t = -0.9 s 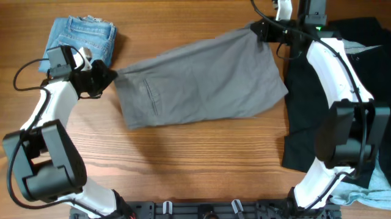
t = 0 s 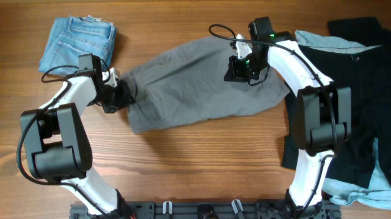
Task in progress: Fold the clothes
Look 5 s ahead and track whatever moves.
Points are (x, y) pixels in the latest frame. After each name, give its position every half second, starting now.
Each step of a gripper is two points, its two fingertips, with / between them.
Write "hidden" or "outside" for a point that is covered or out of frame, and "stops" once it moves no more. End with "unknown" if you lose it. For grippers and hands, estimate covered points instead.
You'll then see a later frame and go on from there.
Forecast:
grey shorts: (203, 85) (151, 75) (160, 82) (160, 82) (160, 82) (160, 82) (161, 84) (161, 84) (148, 70) (78, 41) (78, 52)
robot's left gripper: (134, 101)/(134, 101) (128, 53)/(128, 52) (156, 63)/(184, 55) (141, 102)/(144, 101) (104, 101)/(130, 85) (150, 124)/(159, 99) (138, 120)/(142, 114) (152, 93)/(160, 76) (137, 58)/(137, 58) (65, 60)/(66, 40) (34, 82)/(42, 58)
robot's right gripper: (226, 79)/(226, 79) (226, 78)/(226, 78) (223, 78)/(228, 78) (196, 101)/(198, 101) (197, 60)/(200, 59) (207, 59)/(209, 59) (192, 67)/(195, 65) (188, 93)/(190, 93) (220, 58)/(221, 58) (219, 64)/(220, 64) (221, 62)/(222, 62)

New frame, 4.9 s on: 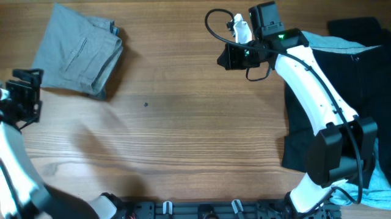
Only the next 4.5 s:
robot's left gripper: (41, 99)/(43, 71) (122, 63)/(129, 55) (111, 90)/(143, 77) (61, 83)/(99, 63) (60, 83)/(98, 63) (60, 83)/(97, 62) (60, 83)/(97, 62) (48, 95)/(86, 73) (90, 112)/(118, 107) (97, 119)/(125, 113)
robot's right gripper: (219, 62)/(219, 62) (249, 54)/(250, 54) (240, 56)/(262, 54) (239, 60)/(271, 62) (290, 63)/(335, 52) (266, 116)/(294, 113) (271, 112)/(298, 112) stops

